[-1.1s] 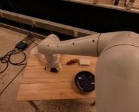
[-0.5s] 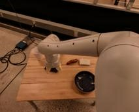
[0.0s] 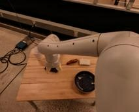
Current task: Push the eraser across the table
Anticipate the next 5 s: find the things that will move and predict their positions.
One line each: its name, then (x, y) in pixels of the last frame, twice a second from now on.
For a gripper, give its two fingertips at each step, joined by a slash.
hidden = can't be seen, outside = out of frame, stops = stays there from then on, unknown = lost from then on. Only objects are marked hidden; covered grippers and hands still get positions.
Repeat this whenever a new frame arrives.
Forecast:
black eraser: (52, 68) (52, 68) (52, 68) (52, 68) (52, 68) (52, 68) (52, 68) (52, 68) (52, 68) (51, 68) (49, 68)
robot's right gripper: (48, 74)/(62, 73) (48, 74)/(62, 73) (48, 74)/(62, 73) (48, 74)/(62, 73) (49, 73)/(62, 71) (51, 71)/(63, 69) (55, 70)/(66, 69) (58, 70)/(69, 68) (59, 70)/(70, 68) (59, 71)/(69, 69) (56, 71)/(66, 68)

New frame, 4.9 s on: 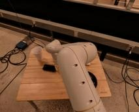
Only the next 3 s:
black eraser: (49, 68) (47, 68) (45, 68) (42, 68) (38, 69) (35, 69) (33, 70)
robot's right gripper: (57, 71)/(67, 68) (55, 70)/(65, 67) (53, 70)/(62, 67) (49, 69)/(59, 67) (45, 70)/(55, 67) (42, 71)/(52, 67) (41, 72)/(51, 68)

